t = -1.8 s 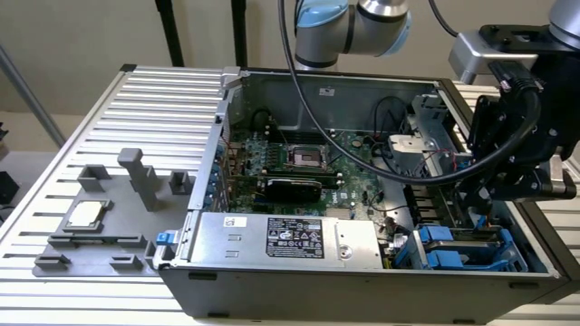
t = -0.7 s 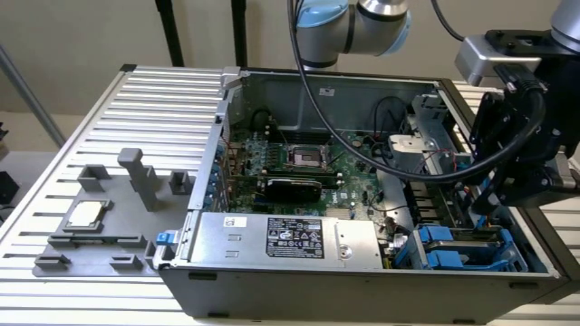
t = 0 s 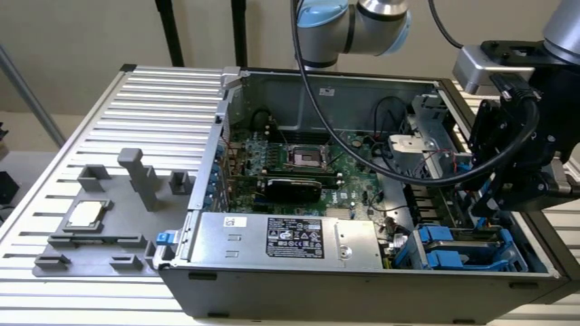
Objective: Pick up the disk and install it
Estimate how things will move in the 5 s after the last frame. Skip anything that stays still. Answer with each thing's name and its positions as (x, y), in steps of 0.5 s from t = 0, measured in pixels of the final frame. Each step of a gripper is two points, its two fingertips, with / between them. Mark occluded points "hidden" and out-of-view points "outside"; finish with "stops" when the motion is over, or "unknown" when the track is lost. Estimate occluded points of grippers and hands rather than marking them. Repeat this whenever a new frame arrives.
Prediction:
gripper: (470, 187)/(482, 210) (470, 190)/(482, 214) (471, 197)/(480, 214) (472, 205)/(476, 212) (469, 207)/(472, 213) (467, 210)/(470, 215) (466, 217)/(469, 223) (465, 220)/(468, 226) stops

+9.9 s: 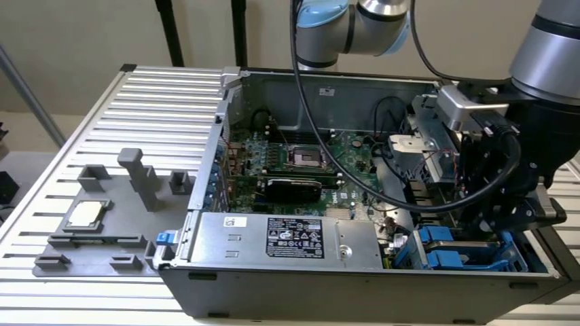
gripper: (466, 219)/(476, 234) (467, 214)/(477, 230) (467, 209)/(476, 224) (466, 204)/(475, 220) (467, 201)/(475, 217) (470, 195)/(479, 211) (470, 195)/(479, 211) (474, 196)/(484, 212) (475, 199)/(485, 215) (477, 203)/(483, 213) (476, 210)/(480, 217)

